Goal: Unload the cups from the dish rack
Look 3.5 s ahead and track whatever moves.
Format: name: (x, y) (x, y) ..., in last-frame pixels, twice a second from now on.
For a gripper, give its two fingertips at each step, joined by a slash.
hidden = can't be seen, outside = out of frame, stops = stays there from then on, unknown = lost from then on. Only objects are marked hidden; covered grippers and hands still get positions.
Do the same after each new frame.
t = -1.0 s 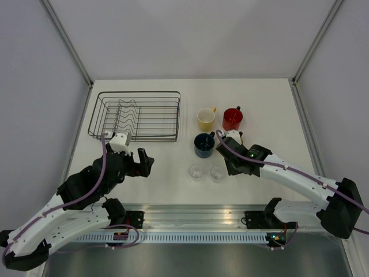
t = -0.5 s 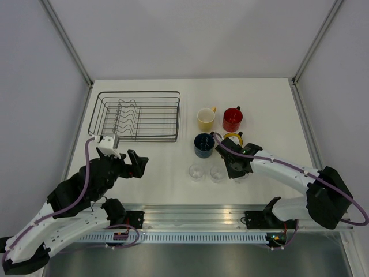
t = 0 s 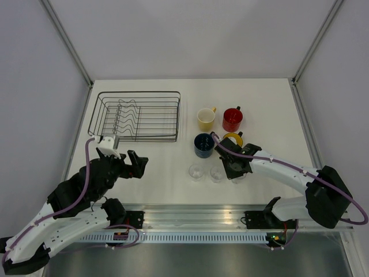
robot's left gripper: (127, 155)/(147, 158) (119, 152)/(140, 152) (106, 147)/(126, 141) (108, 146)/(128, 141) (99, 148)/(121, 144) stops
robot's right gripper: (232, 177)/(233, 176) (227, 178)/(238, 174) (222, 166)/(242, 160) (237, 144)/(260, 142) (263, 137)/(288, 138) (268, 140)/(293, 141) stops

